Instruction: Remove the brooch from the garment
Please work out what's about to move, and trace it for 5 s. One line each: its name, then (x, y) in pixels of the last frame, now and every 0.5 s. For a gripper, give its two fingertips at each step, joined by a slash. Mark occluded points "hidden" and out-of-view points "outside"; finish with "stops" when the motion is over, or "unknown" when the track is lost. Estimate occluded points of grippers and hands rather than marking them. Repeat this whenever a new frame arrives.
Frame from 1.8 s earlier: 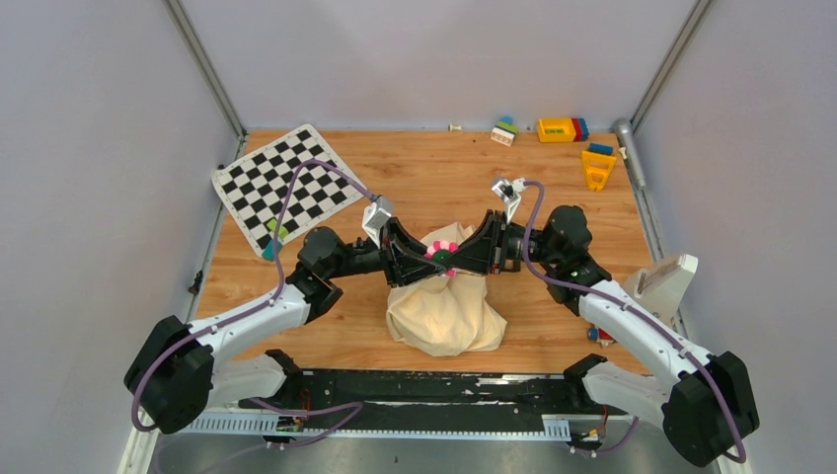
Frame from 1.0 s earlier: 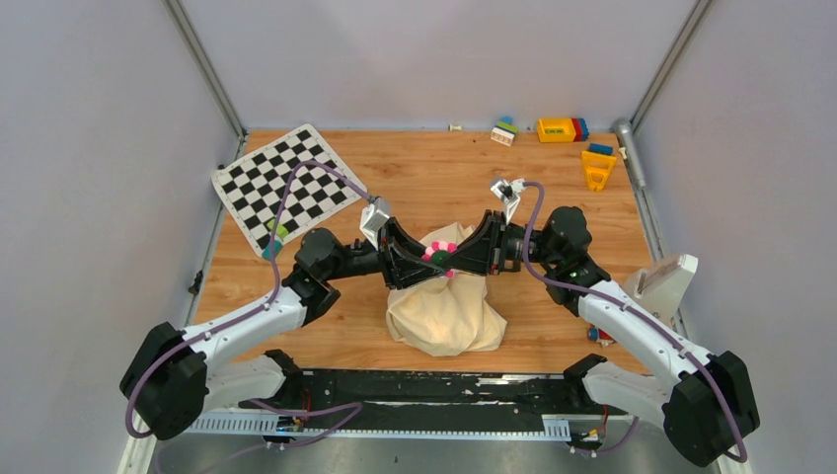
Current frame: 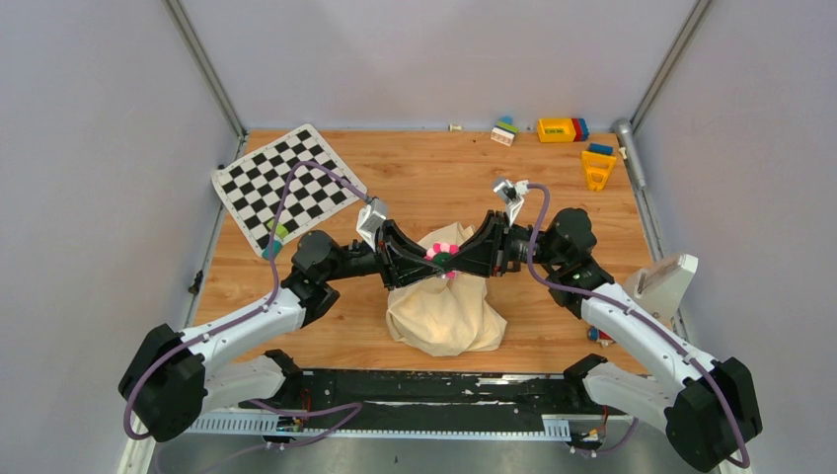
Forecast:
robot's left gripper: (444, 261)/(444, 267) (446, 266)/(446, 271) (447, 267)/(447, 275) (447, 270)/(446, 275) (447, 272)/(446, 277) (447, 278)/(447, 283) (447, 283)/(447, 287) (448, 279)/(448, 289) (434, 266)/(437, 288) (429, 267)/(433, 282) (434, 261)/(436, 272)

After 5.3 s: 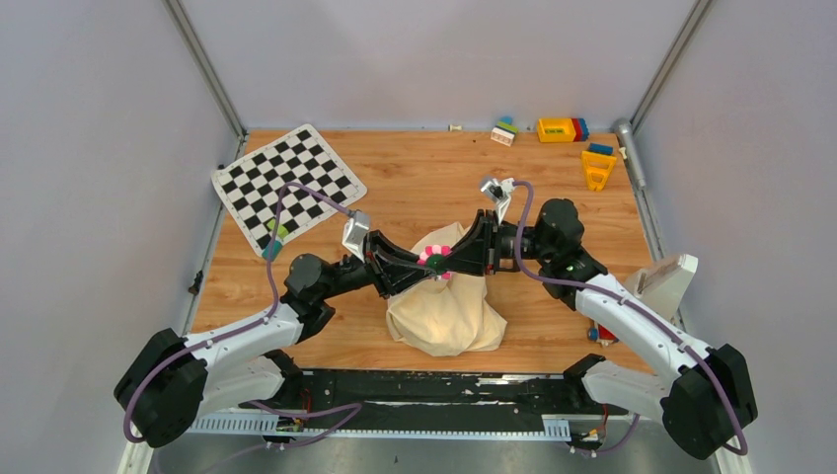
pink flower brooch: (437, 263) (438, 264) (443, 256) (467, 227) hidden (502, 257) stops
cream cloth garment: (445, 297) (445, 297) (445, 297) (445, 295) (430, 289) (417, 283) stops
robot's left gripper: (435, 263)/(436, 269) (436, 265)/(437, 270) (428, 260)/(432, 274) (415, 264)/(434, 281) (388, 262)/(388, 262) (361, 247)/(361, 247) (360, 248)/(361, 248) (358, 251)/(361, 252) (334, 236)/(368, 246) (275, 230)/(312, 225) (275, 226)/(310, 223)
robot's right gripper: (437, 264)/(437, 261) (438, 266)/(438, 263) (443, 257)/(444, 254) (471, 223)/(475, 223) (486, 236)/(491, 235) (501, 245)/(506, 244) (509, 258)/(515, 256) (483, 252)/(502, 247) (489, 216)/(528, 216) (555, 205)/(591, 218) (552, 226)/(589, 233)

